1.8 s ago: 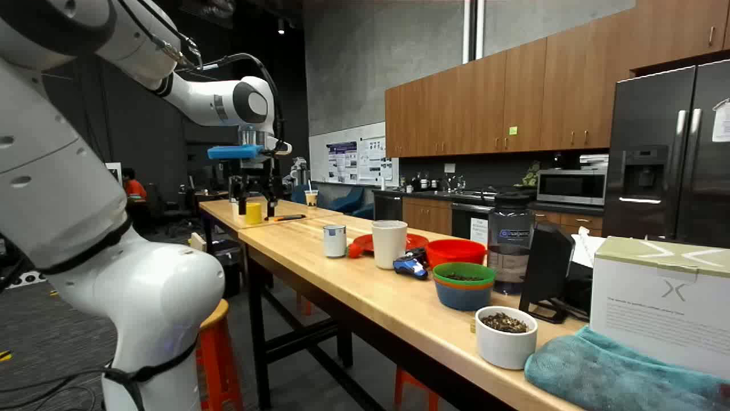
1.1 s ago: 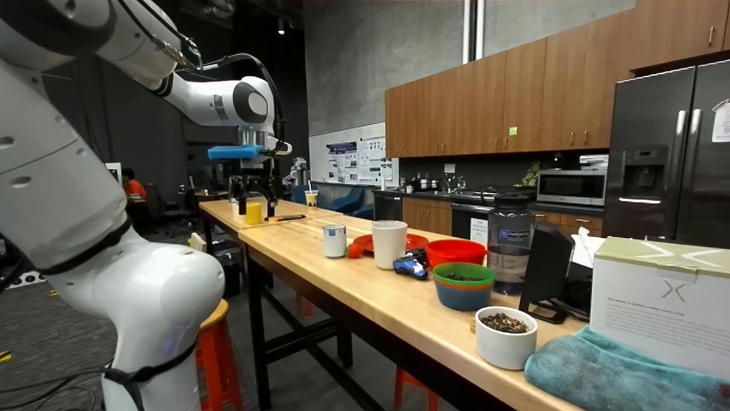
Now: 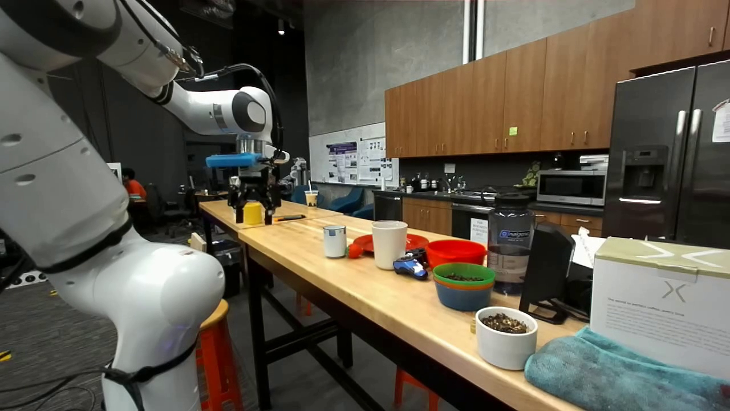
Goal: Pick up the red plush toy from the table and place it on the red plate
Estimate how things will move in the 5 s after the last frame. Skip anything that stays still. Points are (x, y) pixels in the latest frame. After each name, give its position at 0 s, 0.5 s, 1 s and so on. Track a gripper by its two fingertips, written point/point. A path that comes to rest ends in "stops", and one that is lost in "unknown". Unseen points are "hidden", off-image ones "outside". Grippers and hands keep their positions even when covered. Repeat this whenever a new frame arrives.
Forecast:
gripper: (268, 225)/(242, 223) (284, 234)/(257, 235) (300, 239)/(274, 241) (317, 237)/(293, 240) (320, 252)/(297, 253) (318, 260)/(296, 261) (324, 252)/(302, 253) (324, 252)/(302, 253) (323, 256)/(301, 257) (341, 260)/(320, 263) (358, 255)/(338, 257)

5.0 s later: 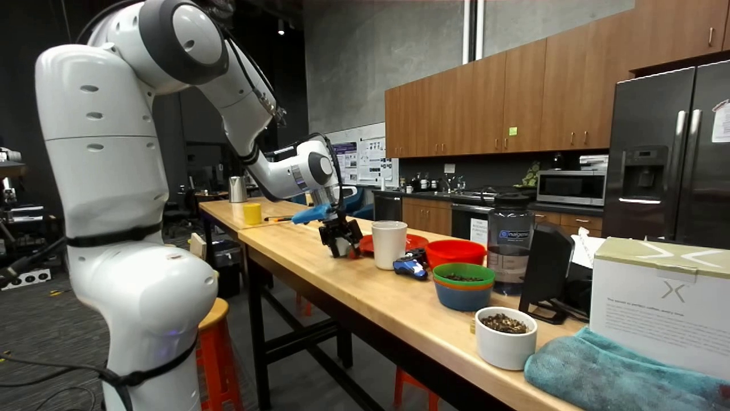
gripper: (358, 255)/(338, 257) (362, 254)/(344, 254) (360, 257)/(342, 257) (357, 256)/(338, 256) (355, 255)/(336, 254) (362, 253)/(343, 254) (376, 251)/(357, 253) (374, 254)/(359, 255) (370, 255)/(361, 255) (369, 251)/(360, 252) (374, 243)/(365, 244)

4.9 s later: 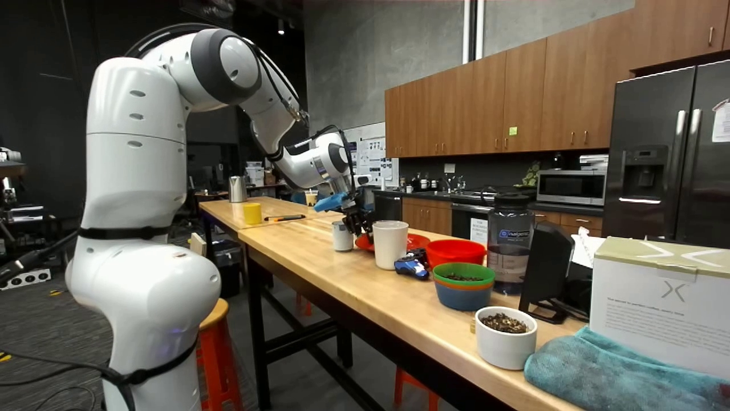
gripper: (373, 243)/(365, 244) (381, 241)/(373, 242) (384, 243)/(375, 244) (383, 243)/(374, 244) (383, 245)/(374, 246) (383, 247)/(372, 248) (383, 245)/(366, 247) (382, 244)/(365, 246) (384, 232)/(368, 235) (386, 220)/(370, 224) (390, 209)/(374, 213)

